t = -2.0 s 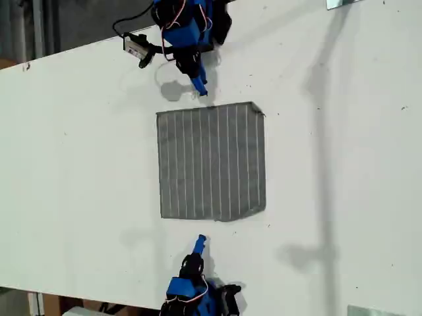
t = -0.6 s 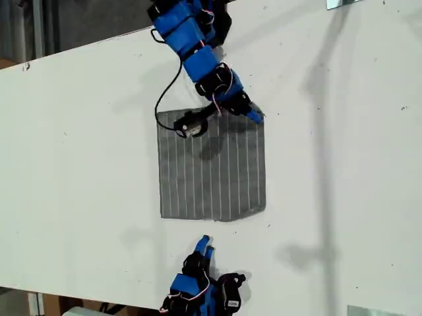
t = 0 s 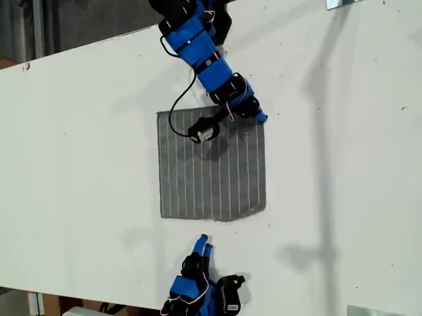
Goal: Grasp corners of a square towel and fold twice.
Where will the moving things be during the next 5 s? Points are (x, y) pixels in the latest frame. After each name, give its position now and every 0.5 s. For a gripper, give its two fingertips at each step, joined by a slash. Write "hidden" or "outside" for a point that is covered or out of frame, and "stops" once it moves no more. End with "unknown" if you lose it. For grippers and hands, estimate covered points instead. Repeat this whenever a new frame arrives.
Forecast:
grey striped towel: (212, 162) (212, 163) (213, 163) (214, 163) (215, 163) (213, 164) (189, 164) (168, 165) (171, 167) (175, 166) (178, 165)
robot's left gripper: (209, 244)/(207, 238) (212, 243)/(213, 235) (243, 214)/(246, 205) (252, 207)/(255, 199) (254, 201)/(254, 201) (245, 205)/(245, 205) (190, 205)/(190, 205) (146, 215)/(146, 215) (152, 218)/(152, 218) (171, 218)/(171, 218) (185, 217)/(186, 216)
robot's right gripper: (251, 110)/(243, 100) (254, 115)/(254, 114) (255, 115)/(254, 114) (255, 114)/(255, 114) (255, 114)/(255, 113) (240, 117)/(239, 116) (183, 128)/(183, 128) (146, 121)/(146, 121) (156, 126)/(156, 126) (164, 122)/(164, 121) (182, 115)/(182, 115)

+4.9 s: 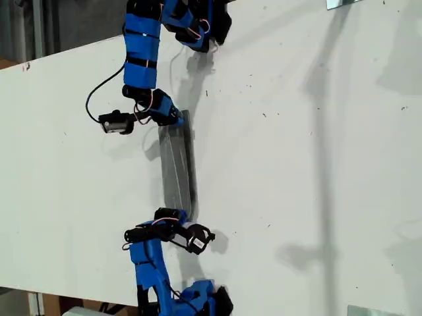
grey striped towel: (178, 165) (179, 166) (181, 167) (180, 163) (178, 144) (173, 128) (174, 142) (175, 150) stops
robot's left gripper: (184, 217)/(184, 217) (186, 217)/(189, 207) (174, 226)/(177, 211) (172, 238)/(173, 224) (188, 250)/(187, 238) (200, 251)/(197, 241) (200, 248)/(197, 240) (201, 248)/(198, 240) (201, 247)/(198, 239) (202, 246)/(200, 238) (204, 243)/(202, 236)
robot's right gripper: (180, 116)/(180, 116) (180, 114)/(178, 107) (171, 108)/(166, 90) (177, 109)/(172, 93) (179, 88)/(179, 87) (168, 87)/(168, 86) (158, 134)/(158, 133) (169, 158)/(169, 158) (152, 163)/(146, 148) (178, 116)/(176, 100) (193, 90)/(193, 83)

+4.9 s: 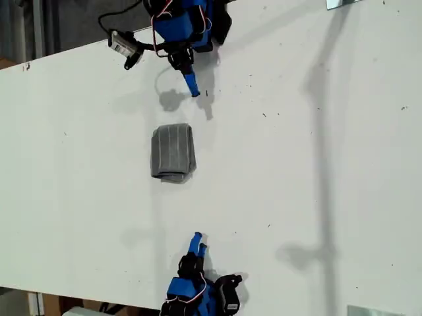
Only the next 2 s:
robot's right gripper: (191, 90)/(192, 83) (197, 85)/(199, 79) (206, 83)/(207, 77) stops

